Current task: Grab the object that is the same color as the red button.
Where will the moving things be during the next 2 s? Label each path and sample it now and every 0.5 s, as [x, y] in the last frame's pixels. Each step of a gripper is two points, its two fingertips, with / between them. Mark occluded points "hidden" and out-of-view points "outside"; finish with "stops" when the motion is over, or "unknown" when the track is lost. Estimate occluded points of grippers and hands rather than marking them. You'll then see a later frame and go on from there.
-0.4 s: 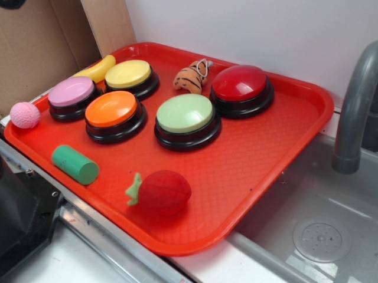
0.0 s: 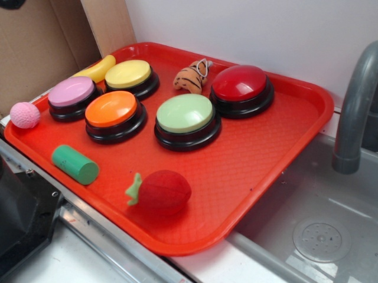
robot's right gripper: outside/[18, 6] [54, 19]/[62, 43] [126, 84]/[120, 116] [170, 147]/[160, 186] [181, 180]/[172, 219]

